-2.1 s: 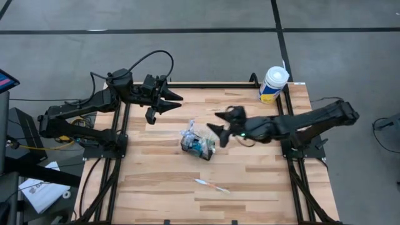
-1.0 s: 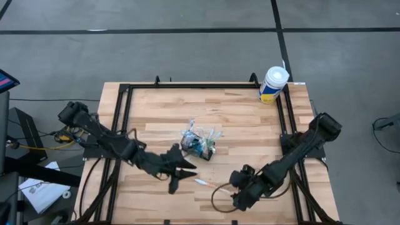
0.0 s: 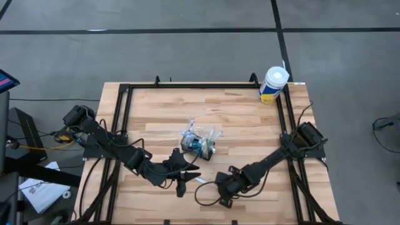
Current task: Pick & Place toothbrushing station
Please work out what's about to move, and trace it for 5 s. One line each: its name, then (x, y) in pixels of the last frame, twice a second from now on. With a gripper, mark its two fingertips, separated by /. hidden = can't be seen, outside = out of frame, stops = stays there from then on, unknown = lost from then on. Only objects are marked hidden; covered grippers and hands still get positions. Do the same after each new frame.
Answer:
wrapped orange and white toothbrush: (212, 186) (208, 178) (204, 168) (201, 150) (197, 143) (193, 142) (188, 142) (188, 142) (188, 142) (188, 142) (202, 134)
robot's left gripper: (199, 168)/(201, 173) (196, 161)/(197, 167) (180, 130)/(180, 136) (181, 120)/(180, 125) (178, 126)/(176, 129) (182, 135)/(179, 138) (182, 136)/(180, 138) (179, 140)/(177, 142) (179, 145)/(177, 147) (179, 145)/(179, 146) (185, 138)/(184, 138)
robot's right gripper: (221, 192)/(223, 188) (216, 191)/(216, 191) (220, 165)/(220, 165) (221, 140)/(221, 140) (214, 142)/(214, 142) (210, 137)/(210, 137) (205, 140)/(205, 140) (207, 138)/(207, 138) (205, 139)/(205, 139) (204, 140)/(204, 139) (204, 102)/(205, 92)

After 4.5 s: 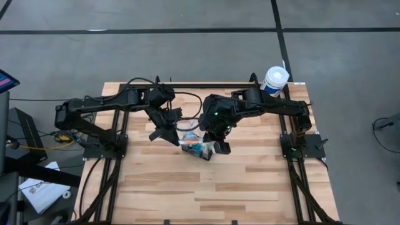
wrapped orange and white toothbrush: (188, 142) (202, 134) (194, 105) (185, 76) (182, 67) (183, 70) (184, 73) (185, 74) (190, 73) (209, 76) (219, 124)
robot's left gripper: (179, 145)/(179, 146) (185, 138)/(184, 138) (184, 82)/(184, 83) (183, 81)/(182, 82) (184, 83)/(184, 84) (184, 87)/(184, 87) (185, 89)/(185, 90) (186, 91)/(186, 91) (188, 91)/(187, 93) (166, 72)/(165, 78) (157, 73)/(156, 79)
robot's right gripper: (204, 140)/(204, 139) (204, 102)/(205, 92) (206, 66)/(211, 55) (195, 63)/(197, 53) (185, 67)/(187, 58) (185, 64)/(186, 56) (185, 63)/(186, 57) (185, 66)/(185, 62) (185, 65)/(185, 65) (218, 56)/(218, 56) (220, 113)/(220, 113)

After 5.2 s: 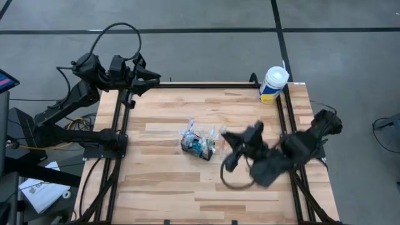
wrapped orange and white toothbrush: (223, 143) (219, 144) (216, 141) (213, 141) (208, 141) (208, 141) (204, 143) (205, 141) stops
robot's left gripper: (161, 76)/(160, 81) (168, 78)/(167, 83) (168, 78)/(167, 83) (168, 78)/(167, 83) (168, 78)/(167, 83) (168, 78)/(167, 83) (173, 84)/(172, 89) (174, 85)/(173, 91) (173, 85)/(172, 90) (165, 82)/(162, 86) (118, 97)/(114, 103)
robot's right gripper: (222, 130)/(222, 130) (223, 133)/(223, 133) (220, 131)/(220, 131) (219, 127)/(219, 127) (210, 129)/(210, 129) (210, 131)/(210, 131) (202, 139)/(202, 139) (201, 136)/(204, 134) (203, 130)/(210, 123) (240, 112)/(244, 104) (269, 127)/(271, 118)

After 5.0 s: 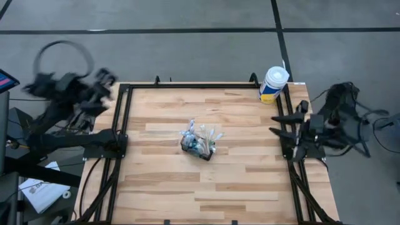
robot's left gripper: (118, 97)/(114, 103) (112, 105)/(110, 111) (138, 107)/(136, 112) (140, 108)/(138, 112) (135, 114)/(132, 119) (135, 118)/(132, 122) (147, 113)/(146, 116) (152, 111)/(152, 114) (153, 112)/(153, 115) (155, 113)/(155, 116) (158, 115)/(158, 118)
robot's right gripper: (269, 127)/(271, 118) (288, 126)/(286, 118) (281, 138)/(281, 131) (294, 156)/(287, 143) (290, 108)/(288, 99) (290, 108)/(289, 101) (279, 108)/(280, 103) (265, 117)/(267, 112) (254, 131)/(255, 127) (256, 154)/(254, 148) (259, 162)/(256, 157)

